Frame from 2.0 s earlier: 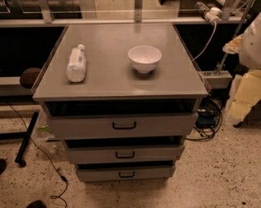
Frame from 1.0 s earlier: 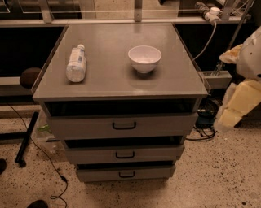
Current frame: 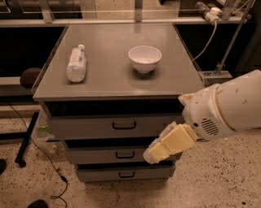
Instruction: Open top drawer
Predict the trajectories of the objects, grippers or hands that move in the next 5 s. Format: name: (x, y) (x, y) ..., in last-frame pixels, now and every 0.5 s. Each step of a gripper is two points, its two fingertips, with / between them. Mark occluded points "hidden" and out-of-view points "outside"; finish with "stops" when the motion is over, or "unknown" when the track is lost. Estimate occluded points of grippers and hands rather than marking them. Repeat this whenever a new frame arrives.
grey top drawer with black handle: (123, 119) (123, 119) (123, 119) (123, 119) (123, 119) (123, 119) (123, 119) (123, 119) (123, 120) (122, 122) (121, 126)
robot gripper with yellow fingers: (148, 158)/(179, 98) (146, 158)/(179, 100) (136, 159)/(169, 105) (122, 160)/(153, 113) (108, 160)/(138, 121) (109, 153)/(131, 113) (111, 146)/(124, 105) (113, 146)/(125, 106) (115, 142)/(124, 110) (116, 136)/(122, 117) (117, 135)/(119, 127)

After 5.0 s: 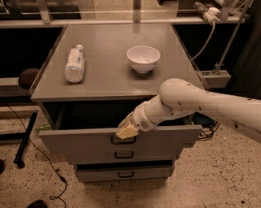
grey top drawer with black handle: (121, 126) (122, 129) (123, 130) (123, 131) (122, 132) (122, 132) (122, 132) (122, 135) (122, 141) (123, 144) (123, 145)
robot gripper with yellow fingers: (117, 135)/(119, 127) (119, 138)/(120, 129) (120, 140)/(121, 131) (121, 143)/(123, 133) (122, 148)/(128, 130) (122, 163)/(134, 123) (125, 174)/(137, 126) (129, 170)/(139, 136) (135, 161)/(138, 150) (135, 165)/(137, 155) (136, 167)/(137, 157)

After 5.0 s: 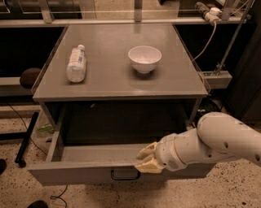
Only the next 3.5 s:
grey top drawer with black handle: (123, 145) (123, 145) (123, 145) (123, 146) (123, 150) (123, 157) stops
robot gripper with yellow fingers: (136, 167)/(137, 157) (136, 174)/(140, 155) (137, 195)/(149, 152) (142, 198)/(152, 156) (145, 184)/(150, 163) (145, 190)/(147, 178) (144, 193)/(146, 180) (144, 193)/(147, 175)

